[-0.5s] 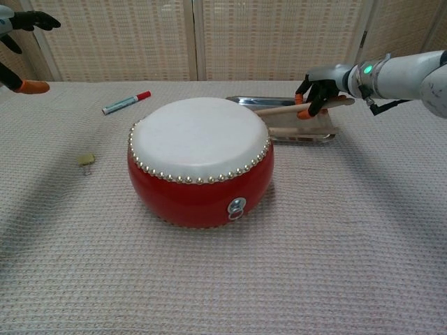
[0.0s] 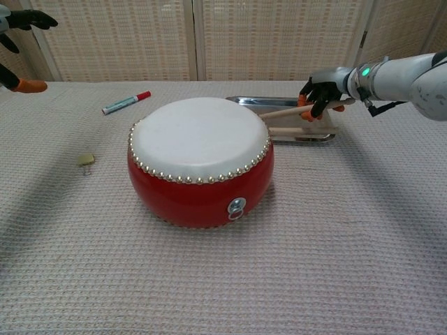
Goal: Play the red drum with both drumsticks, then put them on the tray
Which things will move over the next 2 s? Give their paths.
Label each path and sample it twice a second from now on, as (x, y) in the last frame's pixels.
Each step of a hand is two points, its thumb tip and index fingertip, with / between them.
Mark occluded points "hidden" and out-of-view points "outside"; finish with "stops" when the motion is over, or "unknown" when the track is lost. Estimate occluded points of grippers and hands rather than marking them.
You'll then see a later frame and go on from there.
wooden drumstick: (299, 110) (286, 130) stops
left robot hand: (45, 87)/(56, 24) (40, 83)/(50, 19) (22, 87)/(31, 25) outside outside
right robot hand: (303, 116)/(301, 105) (305, 120)/(295, 91) (322, 94)/(307, 60) outside outside

